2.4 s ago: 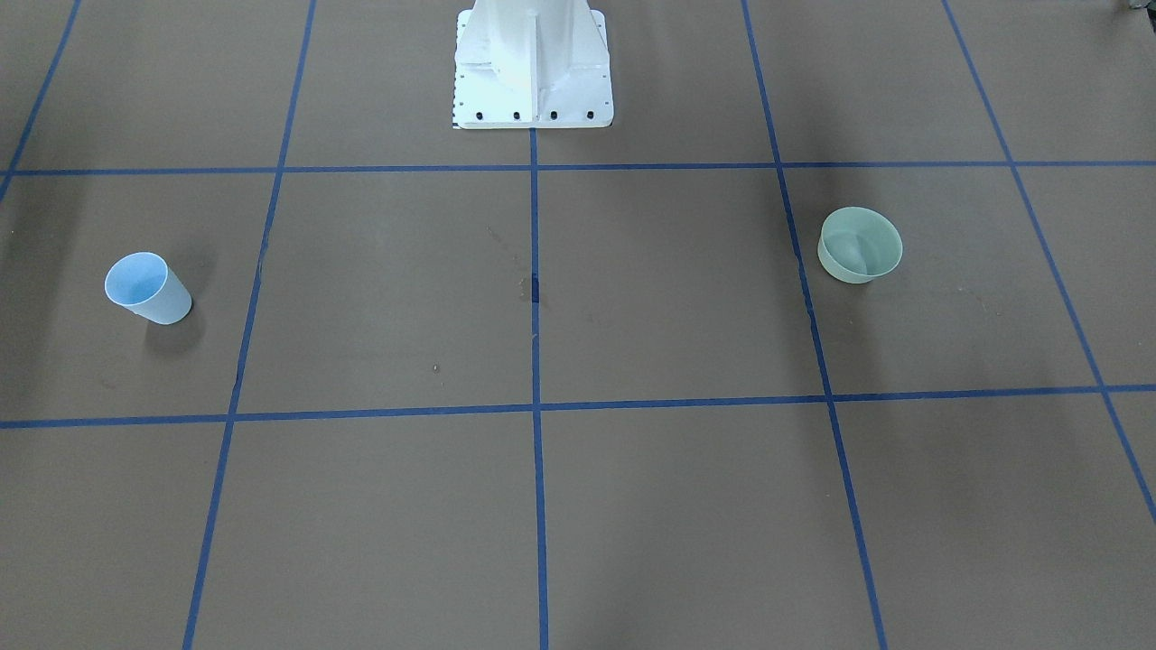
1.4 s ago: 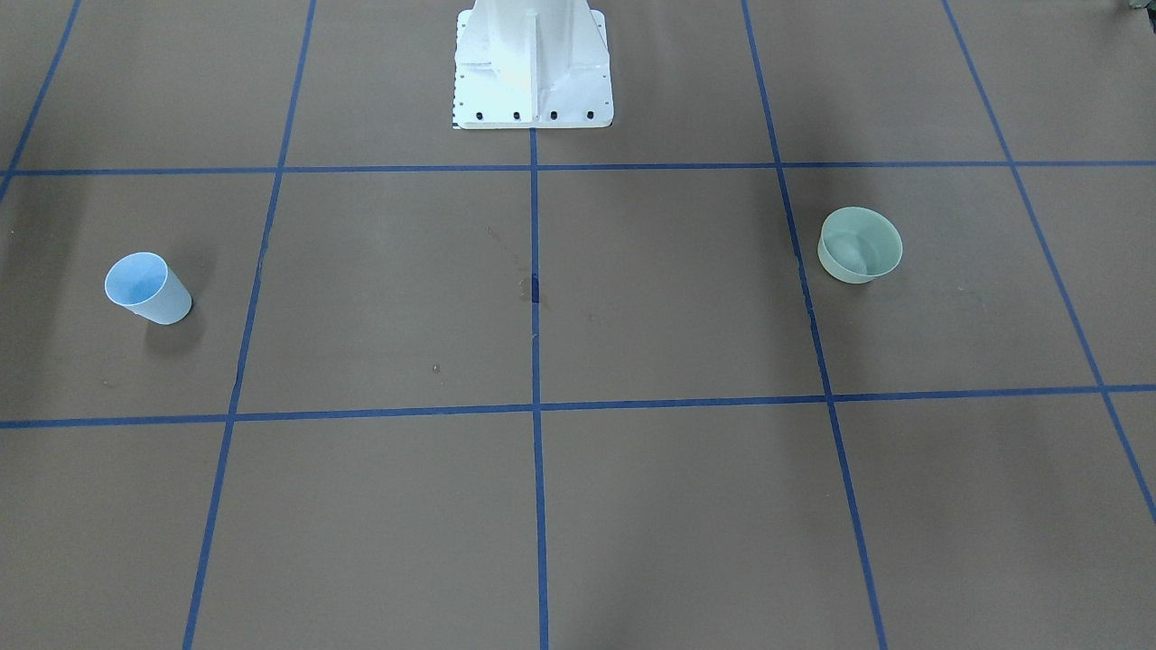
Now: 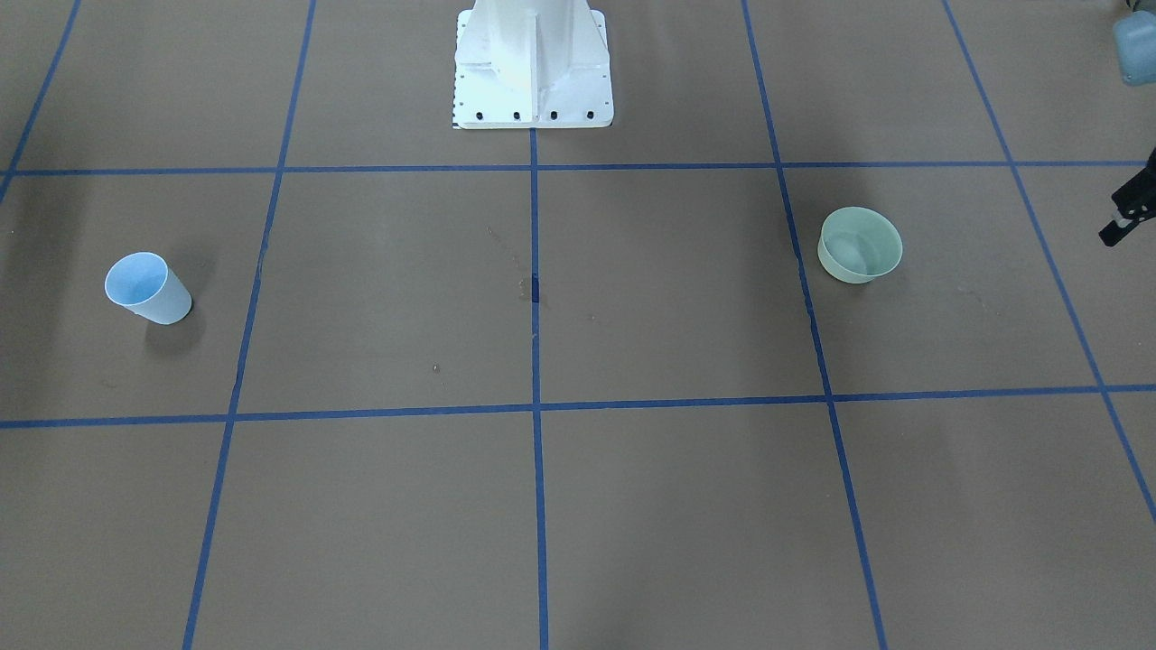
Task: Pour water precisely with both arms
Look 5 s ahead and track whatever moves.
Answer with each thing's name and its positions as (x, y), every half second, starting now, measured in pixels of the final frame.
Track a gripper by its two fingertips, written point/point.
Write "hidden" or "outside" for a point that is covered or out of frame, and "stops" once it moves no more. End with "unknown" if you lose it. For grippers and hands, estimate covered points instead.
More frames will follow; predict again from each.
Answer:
pale green bowl: (860, 246) (860, 246) (860, 246) (854, 240) (846, 234) (839, 228) (808, 238) (713, 270) (601, 308) (542, 312) (520, 312)
robot's left gripper: outside/(1105, 245) (1069, 263)/(1007, 252) (968, 267)/(907, 258) (919, 255)/(862, 245) (908, 254)/(869, 247) (870, 245)/(867, 244) (839, 247)/(838, 246) (768, 283)/(767, 282) (646, 317)/(644, 317) (553, 314)/(551, 314) (564, 318)/(542, 315)

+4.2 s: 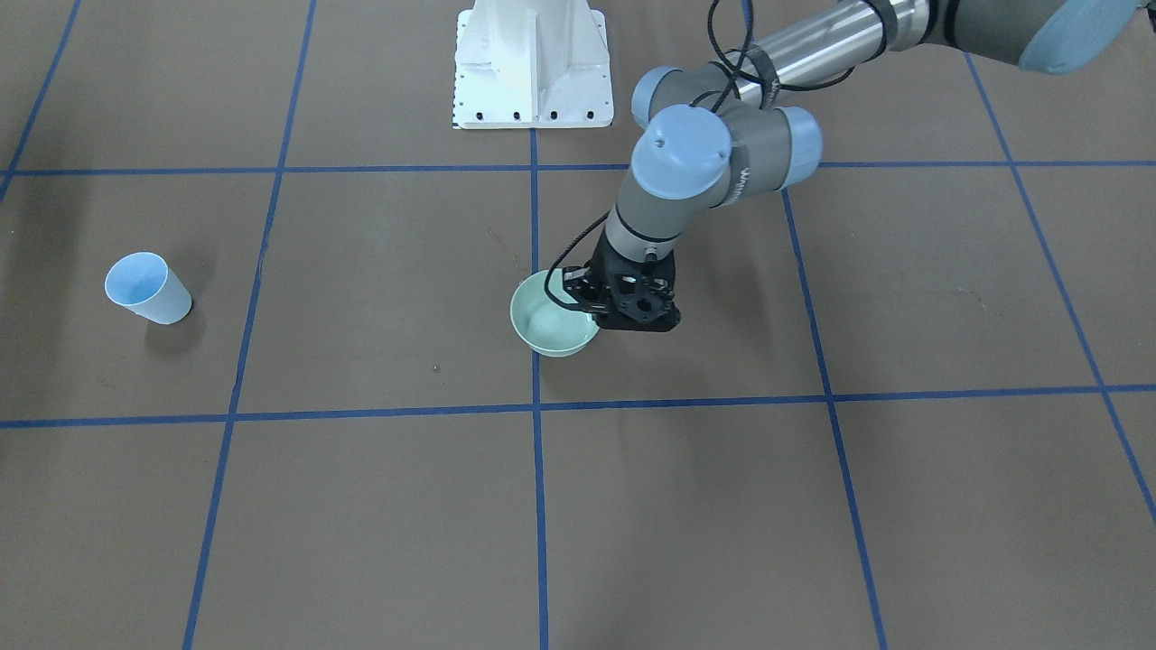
pale green bowl: (555, 312) (534, 312) (515, 312) stops
robot's left gripper: (597, 317)/(595, 316) (549, 314)/(545, 313) (584, 324)/(541, 320) (733, 338)/(665, 328) (995, 316)/(925, 298) outside/(1121, 239) outside stops
robot's right gripper: outside outside outside outside outside (47, 225)/outside (194, 244)/(129, 222) (200, 243)/(140, 209) (212, 267)/(159, 228) (210, 270)/(162, 230) (198, 280)/(152, 237)

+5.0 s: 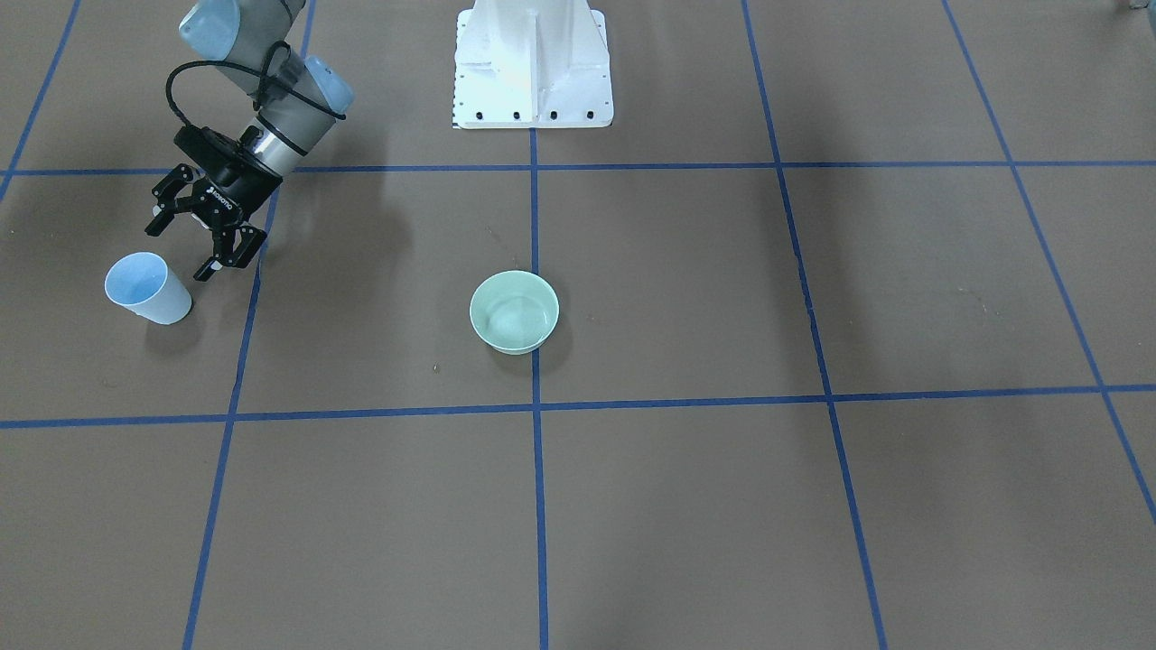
light blue cup: (148, 289) (146, 290) (144, 292) (139, 293) (128, 295) (118, 294) (110, 288) (138, 286) (199, 288) (259, 290) (321, 277)
robot's right gripper: (198, 280)/(152, 237) (178, 295)/(135, 250) (175, 321)/(135, 274) (160, 327)/(122, 278) (144, 325)/(112, 283) (123, 328)/(95, 290) (114, 319)/(82, 281) (144, 321)/(102, 287) (217, 332)/(164, 310) (292, 322)/(233, 316) (355, 296)/(298, 303)

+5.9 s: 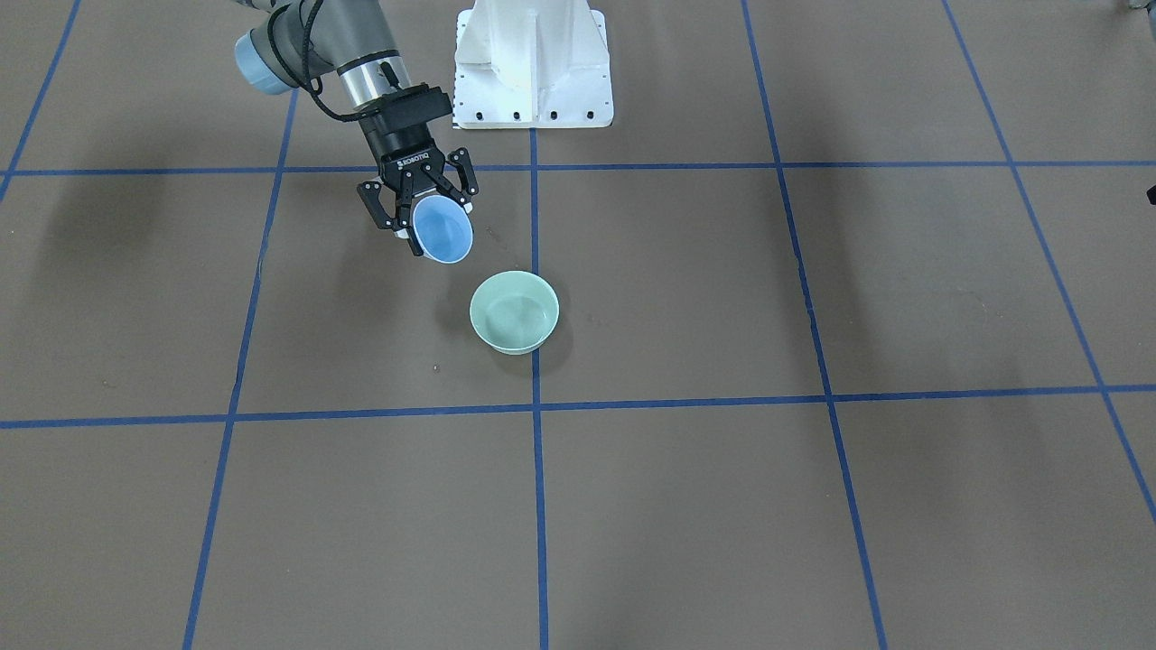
light blue cup: (439, 227) (451, 240) (463, 253) (469, 262) (471, 267) (474, 272) (477, 270) stops
robot's right gripper: (468, 239)/(422, 258) (472, 246)/(429, 267) (483, 258)/(441, 279) (497, 274)/(455, 295) (493, 279)/(453, 300) (492, 273)/(453, 295) (488, 270)/(450, 291) (501, 266)/(463, 287) (496, 266)/(460, 288) stops

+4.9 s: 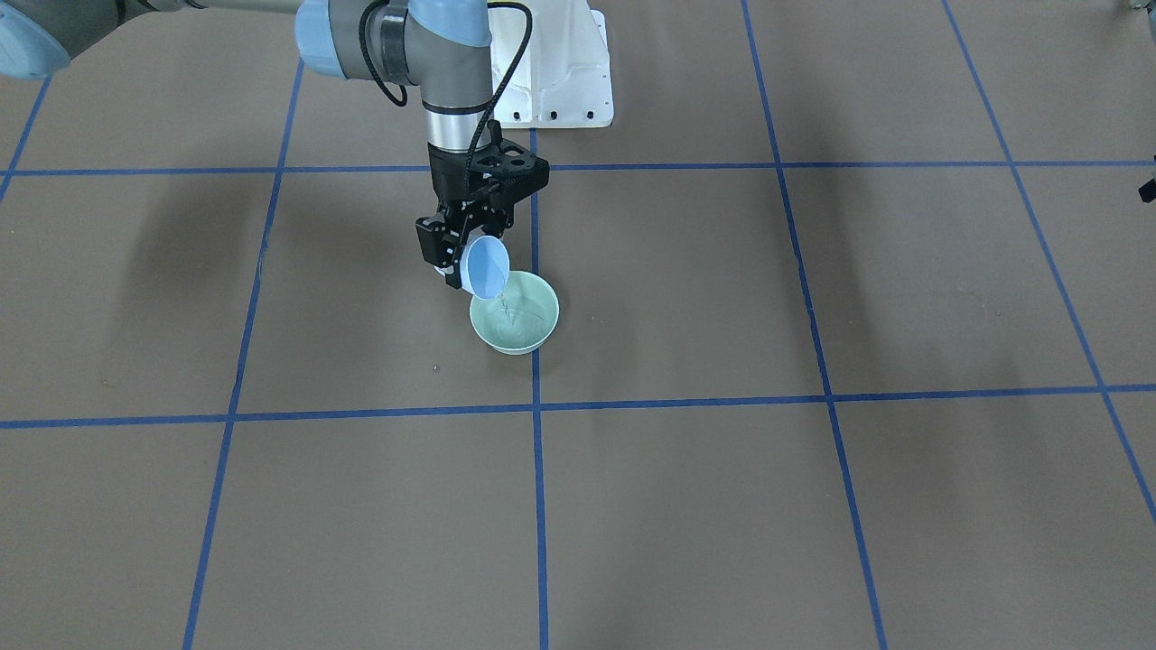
light blue cup: (479, 265) (494, 262) (502, 260) (454, 278) (406, 296) (330, 314) (213, 331) (96, 349) (39, 361) (26, 365) (25, 367)
robot's right gripper: (491, 265)/(457, 287) (501, 263)/(466, 286) (527, 259)/(487, 283) (533, 265)/(485, 286) (484, 294)/(426, 307) (359, 343)/(299, 340) (209, 377)/(152, 362) (101, 381)/(47, 357) (56, 393)/(9, 365) (25, 399)/outside (35, 397)/outside

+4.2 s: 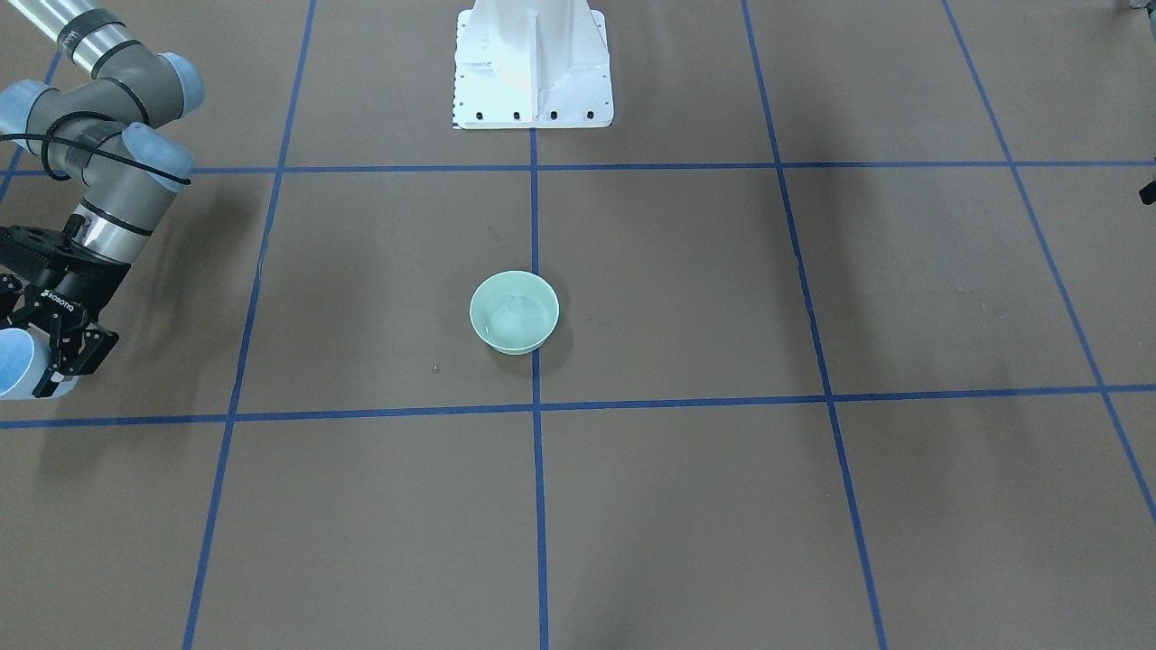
robot's left gripper: outside/(1139, 205) outside/(1140, 206) outside/(1140, 207) outside/(1141, 207) outside/(1142, 208) outside/(1142, 208) outside/(1144, 209) outside/(1145, 211) outside/(1146, 210) outside/(1153, 217) outside/(1144, 249)
robot's right gripper: (40, 396)/outside (24, 399)/outside (42, 397)/outside (53, 397)/outside (37, 392)/outside (33, 388)/outside outside outside outside outside outside

